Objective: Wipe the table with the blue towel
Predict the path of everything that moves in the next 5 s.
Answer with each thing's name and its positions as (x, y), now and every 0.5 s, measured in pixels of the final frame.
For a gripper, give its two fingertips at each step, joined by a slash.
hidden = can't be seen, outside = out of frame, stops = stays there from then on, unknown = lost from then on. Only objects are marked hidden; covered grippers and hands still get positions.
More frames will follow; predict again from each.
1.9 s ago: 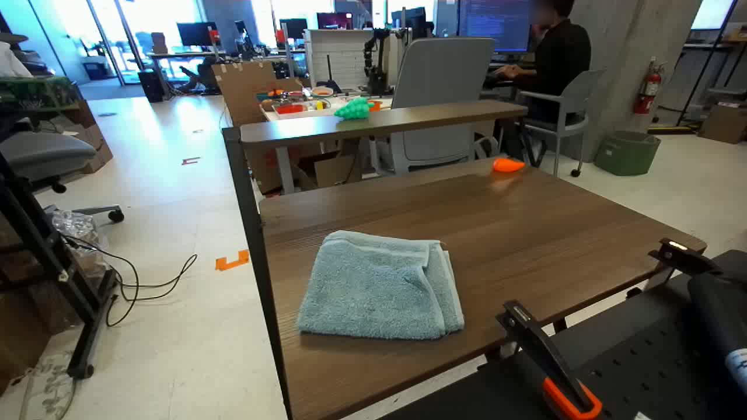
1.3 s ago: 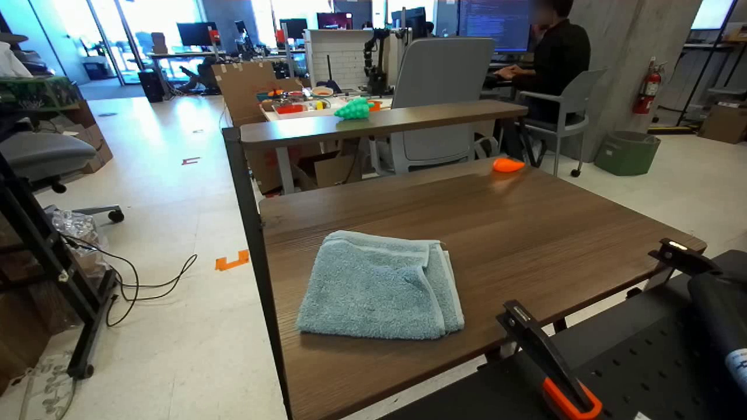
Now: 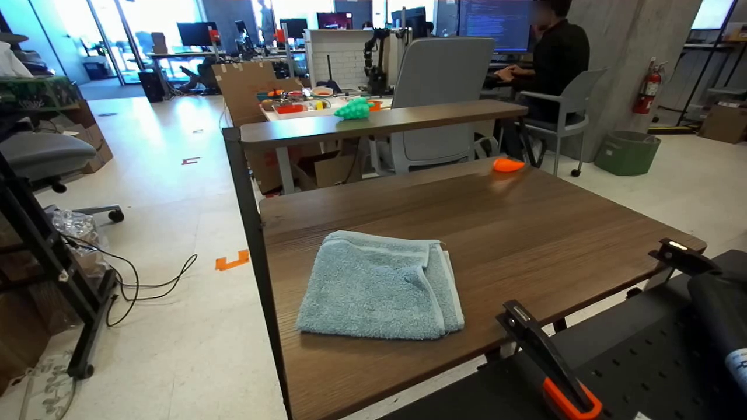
gripper: outside (575, 56)/(485, 52) (478, 187)/(400, 196) (471, 200)/(396, 208) (437, 232)/(362, 245) (437, 261)/(370, 279) (426, 272)/(362, 286) (438, 255)/(369, 271) (443, 236)/(369, 255) (450, 277)/(383, 297) (452, 285)/(386, 306)

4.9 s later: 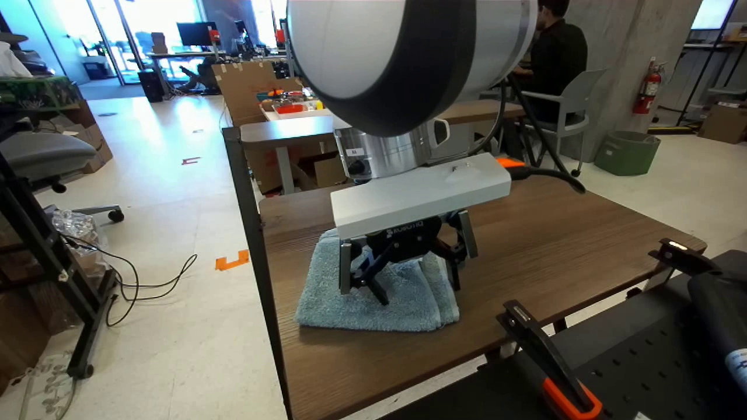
folded blue towel: (377, 281) (375, 274) (387, 249) (405, 224) (410, 217) (407, 218) (405, 217) (410, 213) (425, 201) (439, 191) (441, 195)
gripper: (452, 285)/(386, 306) (448, 293)/(383, 312) (437, 274)/(378, 279) (461, 250)/(408, 248) (458, 215)/(405, 211) (445, 210)/(395, 205) (433, 235)/(386, 230) (433, 234)/(386, 228) (449, 214)/(412, 205) (453, 209)/(419, 201) (460, 212)/(420, 208)

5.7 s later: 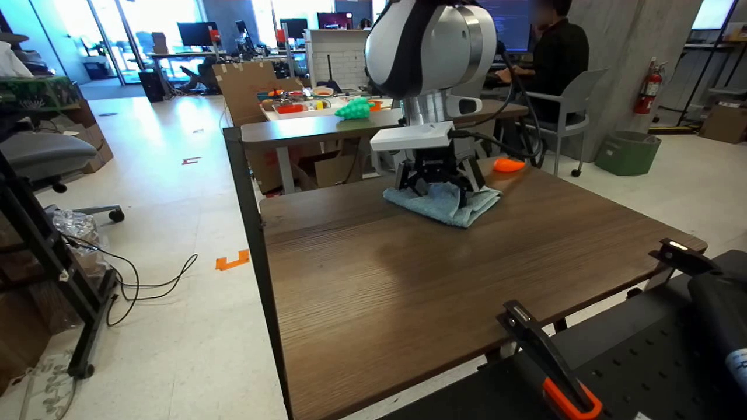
folded blue towel: (444, 199) (484, 201) (510, 202) (529, 201) (543, 204) (546, 217) (537, 223) (513, 236) (476, 238) (443, 221) (427, 207)
gripper: (464, 212)/(424, 210) (509, 205)/(465, 211) (539, 208)/(491, 213) (558, 205)/(510, 214) (570, 207)/(528, 221) (572, 218)/(536, 239) (568, 220)/(533, 244) (540, 236)/(515, 263) (493, 245)/(467, 273) (472, 224)/(435, 240) (463, 207)/(426, 218)

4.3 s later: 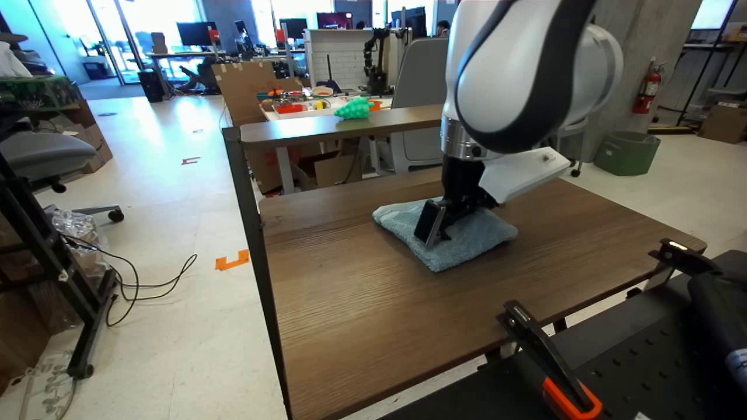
folded blue towel: (446, 231) (437, 204) (409, 215) (407, 230) (425, 221) (402, 242) (390, 238) (375, 234) (345, 229) (331, 231) (379, 259)
gripper: (474, 234)/(440, 255) (468, 204)/(431, 215) (440, 222)/(403, 237) (438, 232)/(401, 253) (458, 225)/(422, 244) (435, 239)/(406, 271) (417, 253)/(395, 297) (414, 221)/(383, 246) (377, 215)/(340, 227) (360, 233)/(324, 254) (416, 258)/(400, 296)

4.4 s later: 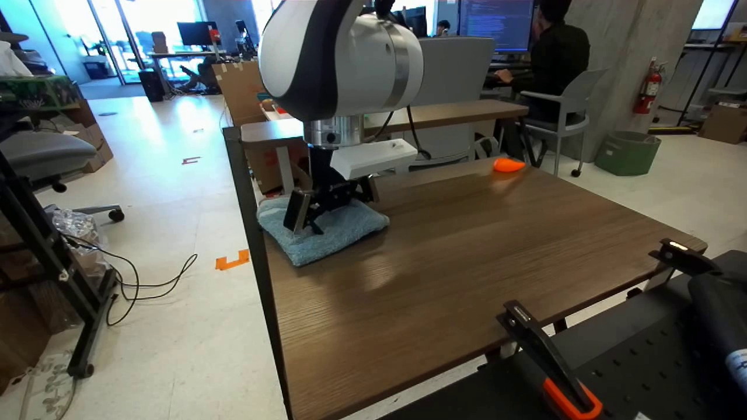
folded blue towel: (321, 225) (370, 253) (418, 281) (459, 290) (497, 262) (544, 238) (537, 236) (536, 226) (556, 208) (550, 200) (500, 203)
gripper: (355, 229)/(317, 247) (405, 251)/(383, 285) (445, 291)/(453, 347) (479, 265)/(489, 317) (517, 245)/(515, 292) (568, 220)/(563, 260) (568, 219)/(561, 258) (555, 222)/(532, 254) (589, 209)/(553, 229) (608, 205)/(569, 222) (544, 208)/(509, 226)

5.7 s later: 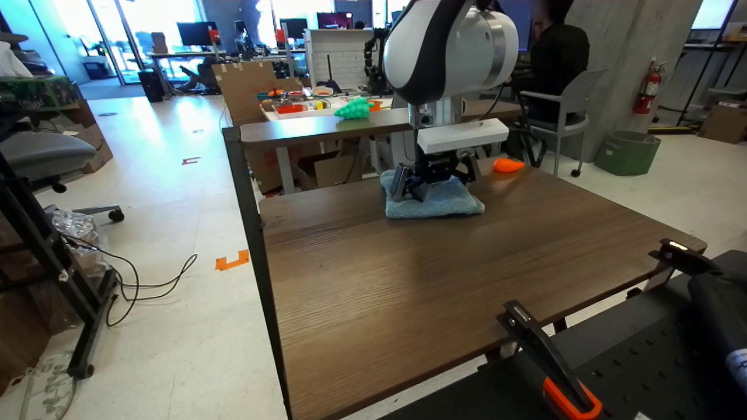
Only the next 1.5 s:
folded blue towel: (430, 194) (423, 193) (417, 214) (475, 226)
gripper: (458, 205)/(418, 214) (449, 206)/(410, 215) (440, 219)/(405, 241) (508, 220)/(479, 250)

